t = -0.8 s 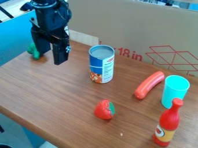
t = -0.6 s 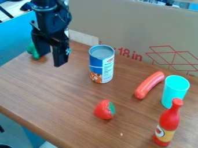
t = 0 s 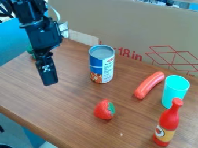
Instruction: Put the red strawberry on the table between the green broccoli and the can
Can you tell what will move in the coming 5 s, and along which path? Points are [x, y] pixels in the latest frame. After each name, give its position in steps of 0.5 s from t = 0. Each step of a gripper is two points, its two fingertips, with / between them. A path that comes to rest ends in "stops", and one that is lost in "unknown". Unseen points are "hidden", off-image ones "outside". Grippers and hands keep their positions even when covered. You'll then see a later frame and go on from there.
red toy strawberry: [105, 110] [105, 110] [105, 110] [105, 110] [105, 110] [105, 110] [105, 110] [106, 110] [98, 101] [78, 82] [58, 63]
black robot gripper: [49, 70]/[50, 83] [51, 86]/[51, 101] [65, 93]/[65, 108] [79, 100]/[79, 116] [93, 107]/[93, 124] [95, 106]/[95, 122] [96, 105]/[99, 122] [98, 105]/[102, 121] [91, 99]/[96, 112] [70, 82]/[77, 93] [48, 65]/[57, 73]

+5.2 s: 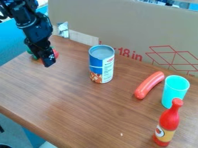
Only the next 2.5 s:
red toy strawberry: [49, 56] [54, 57] [59, 59] [63, 60] [65, 60] [67, 61]
black robot gripper: [40, 58]/[49, 65] [46, 60]/[55, 66] [51, 62]/[62, 67] [54, 62]/[65, 67] [53, 61]/[66, 66] [53, 60]/[67, 66]

